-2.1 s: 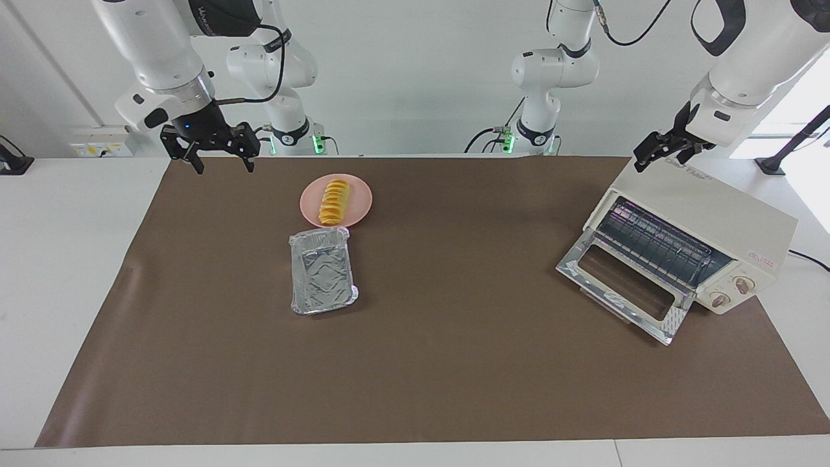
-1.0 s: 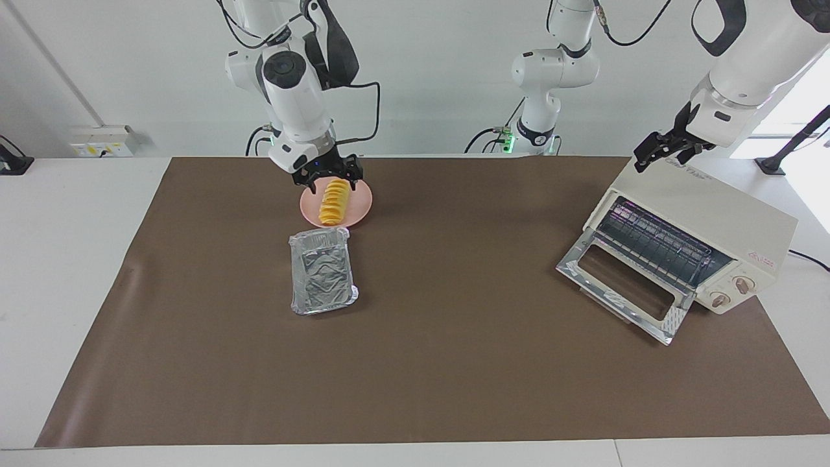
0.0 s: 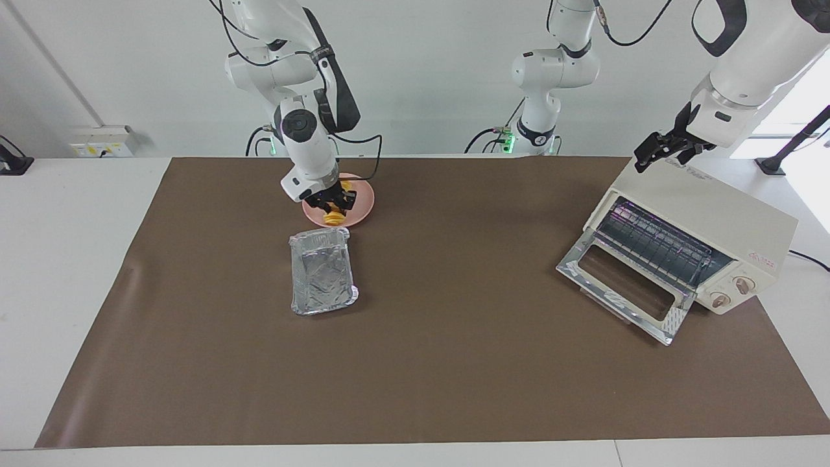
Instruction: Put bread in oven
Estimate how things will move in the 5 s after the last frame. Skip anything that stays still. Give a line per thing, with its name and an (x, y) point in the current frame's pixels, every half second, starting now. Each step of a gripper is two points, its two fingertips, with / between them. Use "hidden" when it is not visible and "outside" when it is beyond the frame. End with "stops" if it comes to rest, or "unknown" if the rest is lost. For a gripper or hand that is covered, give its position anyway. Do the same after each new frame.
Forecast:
yellow ridged bread: (338, 201) (341, 199) (321, 234) (332, 261) (337, 270) (337, 274) (337, 275) (337, 275) (335, 276) (360, 284) (469, 297)
foil tray: (323, 270) (323, 270) (323, 270) (323, 270) (326, 271) (326, 271) (326, 271) (326, 271) (326, 272) (352, 277) (464, 291)
robot's right gripper: (329, 213)/(344, 214) (336, 206)/(340, 206) (312, 236)/(315, 236) (329, 273)/(332, 272) (333, 281)/(336, 280) (308, 283)/(332, 277) (273, 283)/(309, 274) (282, 280)/(306, 275) (297, 277)/(298, 277) (337, 274)/(338, 274) (430, 286)/(430, 286)

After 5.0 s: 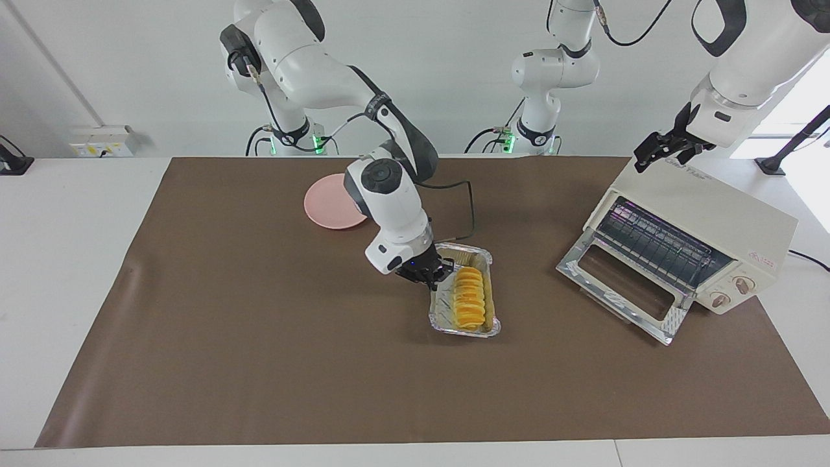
yellow ridged bread: (469, 297) (476, 303) (476, 304) (476, 304) (476, 304) (476, 304) (476, 304) (476, 304) (476, 304) (485, 300) (541, 284)
foil tray: (464, 291) (467, 297) (467, 297) (467, 297) (467, 297) (467, 297) (467, 297) (467, 297) (467, 297) (477, 294) (536, 281)
robot's left gripper: (642, 169)/(681, 161) (642, 169)/(681, 161) (641, 169)/(681, 161) (577, 192)/(620, 188) (481, 255)/(522, 251) (438, 275)/(475, 272) (428, 278)/(464, 276) (424, 287)/(459, 283) (431, 292)/(449, 287) (443, 295)/(443, 294) (499, 284)/(500, 284)
robot's right gripper: (430, 286)/(430, 286) (435, 294)/(444, 294) (385, 280)/(425, 281) (278, 228)/(323, 226) (230, 188)/(276, 187) (200, 187)/(246, 184) (198, 189)/(245, 187) (189, 193)/(236, 191) (184, 193)/(232, 191) stops

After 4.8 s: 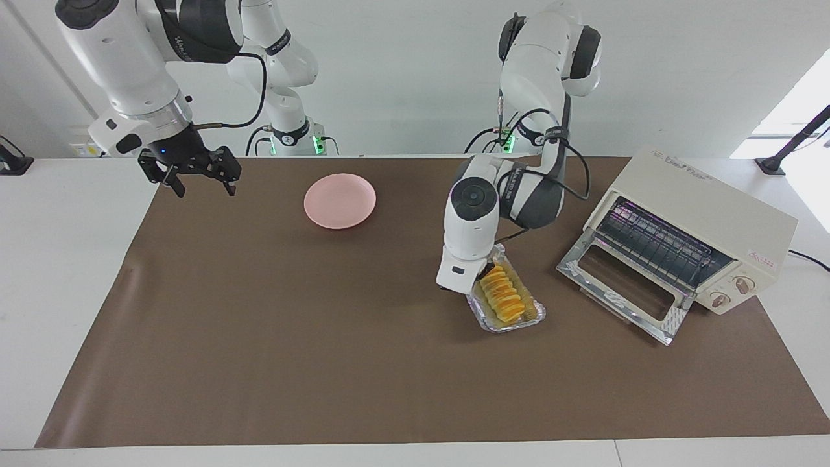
yellow ridged bread: (501, 293) (603, 270) (637, 261) (648, 250) (655, 246) (663, 244) stops
foil tray: (495, 289) (597, 269) (634, 262) (644, 251) (651, 246) (659, 245) (664, 243) stops
robot's left gripper: (466, 290)/(467, 289) (567, 280)/(568, 279) (623, 282)/(623, 282) (625, 268)/(625, 267) (630, 264)/(630, 264) (648, 262)/(648, 261) (649, 259)/(650, 259) (644, 258)/(644, 258) (640, 261)/(647, 254) (637, 269)/(664, 243) (637, 273)/(669, 250)

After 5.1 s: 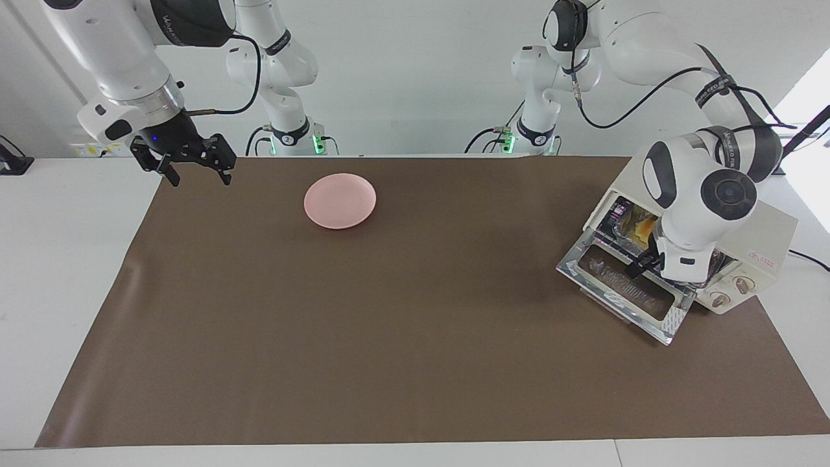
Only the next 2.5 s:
robot's left gripper: (644, 269)/(678, 247) (663, 205)/(702, 191) (650, 164)/(692, 159) (642, 157)/(683, 154) (633, 154)/(675, 152) (637, 162)/(680, 160)

